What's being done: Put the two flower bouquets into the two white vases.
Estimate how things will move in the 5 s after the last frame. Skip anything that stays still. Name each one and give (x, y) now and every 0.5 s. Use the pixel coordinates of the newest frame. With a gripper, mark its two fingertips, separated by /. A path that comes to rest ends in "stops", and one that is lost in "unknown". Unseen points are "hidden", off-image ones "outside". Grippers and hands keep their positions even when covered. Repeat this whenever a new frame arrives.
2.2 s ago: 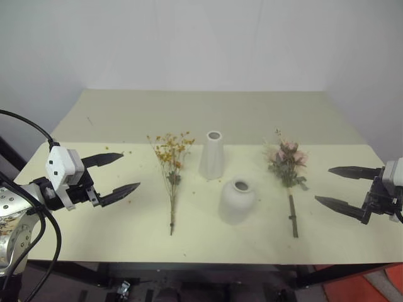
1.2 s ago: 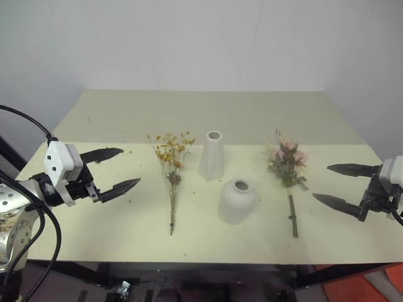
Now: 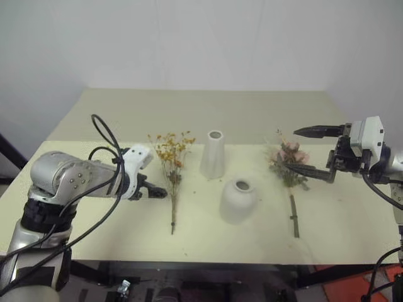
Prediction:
yellow flower bouquet: (171, 171) (171, 171) (178, 168) (169, 99) (177, 40) (208, 29) (223, 37) (227, 60) (221, 99) (213, 107) (213, 107)
left gripper: (160, 190)/(167, 194) (175, 193)/(182, 200) (176, 182)/(179, 186) (171, 129)/(173, 131) (185, 82)/(187, 84) (219, 68)/(222, 70) (232, 78)/(235, 80) (230, 98)/(235, 102) (219, 111)/(234, 120) (194, 134)/(208, 154) (193, 145)/(199, 174)
right gripper: (293, 133)/(283, 164) (292, 134)/(282, 166) (291, 135)/(280, 167) (288, 134)/(277, 165) (288, 132)/(275, 159) (291, 130)/(276, 150) (292, 130)/(277, 150) (295, 131)/(279, 151) (297, 130)/(281, 151) (301, 151)/(283, 168) (292, 178)/(283, 188)

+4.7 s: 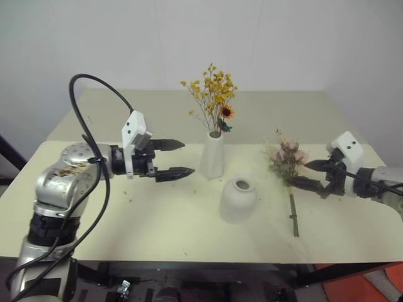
pink rose bouquet: (288, 173) (290, 172) (293, 163) (313, 117) (317, 42) (283, 52) (273, 61) (263, 70) (255, 92) (257, 111) (258, 128)
left gripper: (186, 145)/(195, 171) (198, 145)/(201, 177) (200, 146)/(204, 177) (200, 144)/(204, 174) (201, 143)/(205, 172) (204, 142)/(207, 171) (205, 143)/(208, 172) stops
right gripper: (303, 165)/(285, 180) (285, 187)/(281, 193) (292, 176)/(290, 181) (302, 141)/(300, 143) (292, 83)/(288, 86) (261, 106)/(258, 109) (254, 116)/(251, 118) (248, 125)/(245, 127) (244, 141)/(239, 144) (254, 153)/(239, 161) (263, 163)/(245, 177)

